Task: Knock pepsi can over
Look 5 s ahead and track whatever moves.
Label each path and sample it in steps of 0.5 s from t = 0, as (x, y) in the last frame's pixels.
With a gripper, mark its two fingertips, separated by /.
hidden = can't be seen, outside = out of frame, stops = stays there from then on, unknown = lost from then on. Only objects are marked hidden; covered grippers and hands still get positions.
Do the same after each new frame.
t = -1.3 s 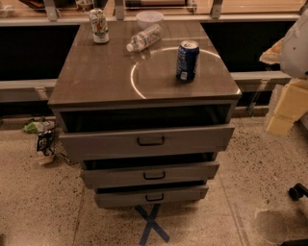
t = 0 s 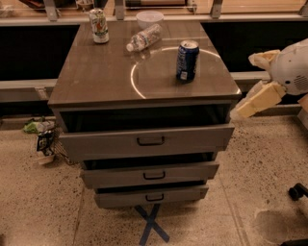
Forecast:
blue pepsi can: (188, 61) (188, 61) (188, 61) (188, 61) (188, 61) (186, 61) (182, 54) (177, 45) (164, 42) (150, 57) (144, 66)
robot gripper: (232, 117)/(249, 59) (215, 106)/(240, 59) (200, 90)/(230, 56) (186, 78)/(216, 48) (170, 73)/(200, 43) (167, 73)/(194, 45) (166, 66)/(185, 40) (166, 57)/(174, 32) (157, 57)/(154, 31) (149, 73)/(138, 50) (145, 82)/(130, 60)

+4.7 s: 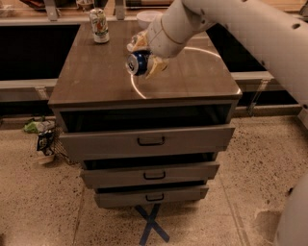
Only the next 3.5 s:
blue pepsi can: (146, 62) (144, 67) (143, 71) (142, 75) (139, 79) (138, 81) stops
robot gripper: (146, 78)/(133, 57) (145, 83)/(130, 61) (145, 86)/(129, 65) (147, 90)/(127, 65) (154, 95)/(124, 58) (161, 98)/(123, 53) (165, 99)/(129, 52) (167, 99)/(133, 51)

